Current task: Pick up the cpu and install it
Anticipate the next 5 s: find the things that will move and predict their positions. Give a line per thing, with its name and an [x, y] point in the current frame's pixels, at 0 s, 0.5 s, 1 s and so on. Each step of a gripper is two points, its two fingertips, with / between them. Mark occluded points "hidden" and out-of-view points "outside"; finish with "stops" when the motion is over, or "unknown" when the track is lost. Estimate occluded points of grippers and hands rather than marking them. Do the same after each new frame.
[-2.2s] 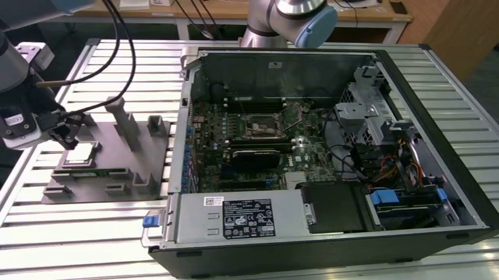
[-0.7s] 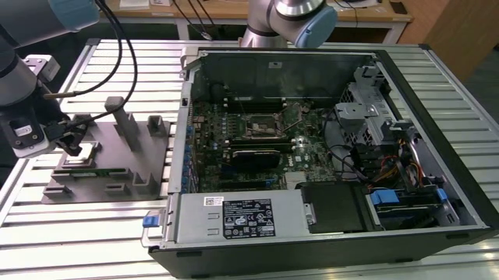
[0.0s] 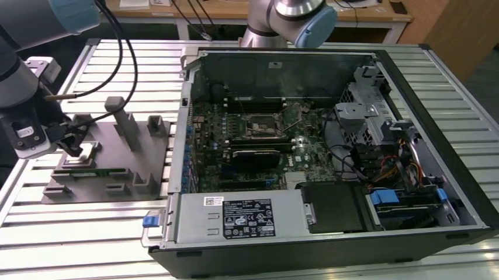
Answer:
gripper: [79, 153]/[78, 153] [79, 154]/[79, 154] [79, 154]/[79, 154] [82, 154]/[77, 154] [86, 154]/[72, 154] [90, 153]/[67, 153] [92, 153]/[65, 153] stops

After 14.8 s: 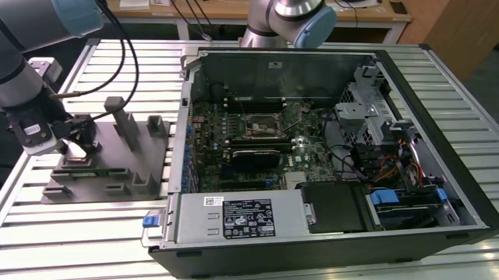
silver square CPU: [76, 150] [74, 147] [71, 144] [68, 141] [65, 137] [61, 132] [57, 127] [53, 122] [48, 116] [43, 110] [38, 104]
gripper: [90, 150]/[69, 150] [88, 148]/[67, 148] [86, 145]/[64, 145] [84, 141]/[61, 142] [81, 137]/[58, 137] [78, 133]/[54, 133] [74, 128]/[50, 128] [71, 123]/[46, 123] [67, 118]/[42, 118] [63, 112]/[37, 112] [59, 106]/[32, 106]

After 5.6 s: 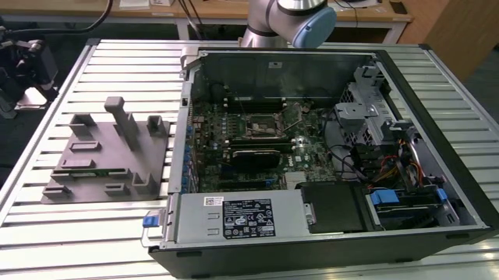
silver square CPU: [32, 97] [26, 89] [21, 82] [17, 77] [15, 76] [19, 75] [26, 75] [36, 75] [45, 75] [55, 75] [65, 75]
gripper: [53, 97]/[26, 97] [47, 89]/[19, 90] [42, 81]/[13, 82] [38, 75]/[8, 76] [38, 75]/[8, 76] [41, 75]/[12, 76] [49, 75]/[20, 76] [58, 75]/[28, 76] [66, 75]/[37, 76] [76, 75]/[47, 76] [85, 75]/[56, 76]

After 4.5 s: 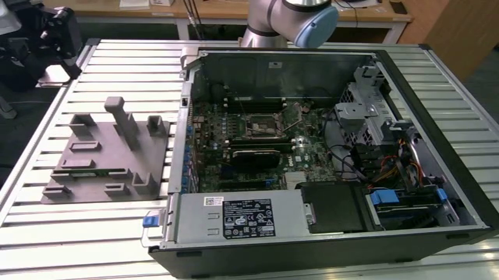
silver square CPU: [55, 75] [65, 75] [74, 75] [84, 75] [94, 75] [104, 75] [114, 75] [126, 75] [139, 75] [152, 75] [160, 75]
gripper: [76, 75]/[47, 76] [85, 75]/[56, 76] [95, 75]/[66, 76] [104, 75]/[75, 76] [113, 75]/[85, 75] [122, 75]/[94, 75] [132, 75]/[104, 75] [144, 75]/[115, 75] [156, 75]/[128, 75] [169, 75]/[141, 75] [181, 75]/[153, 75]

